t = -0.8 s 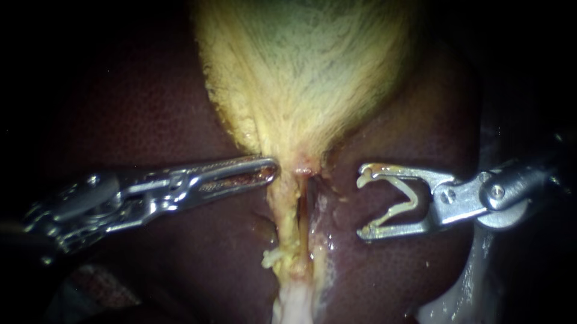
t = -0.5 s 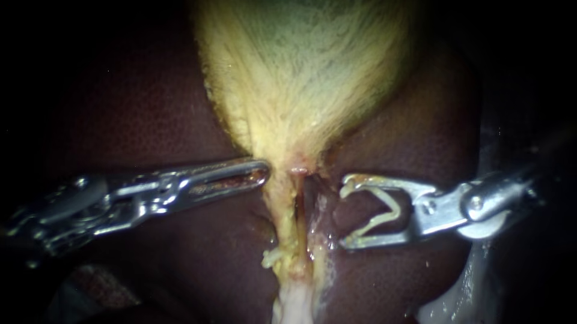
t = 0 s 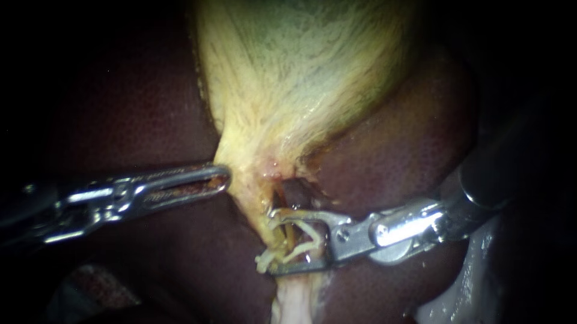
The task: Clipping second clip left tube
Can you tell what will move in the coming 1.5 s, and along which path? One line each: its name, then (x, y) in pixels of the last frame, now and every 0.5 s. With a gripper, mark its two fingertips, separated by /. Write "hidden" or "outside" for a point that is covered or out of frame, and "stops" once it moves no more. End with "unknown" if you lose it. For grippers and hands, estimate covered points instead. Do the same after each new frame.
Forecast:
pale plastic surgical clip: (296, 241) (287, 244) (279, 246) (272, 248)
left gripper: (229, 175)/(228, 181) (234, 177)/(233, 183) (239, 178)/(237, 185) (243, 180)/(241, 186)
right gripper: (272, 214)/(269, 272) (264, 224)/(260, 266) (256, 233)/(251, 260) (249, 241)/(243, 256)

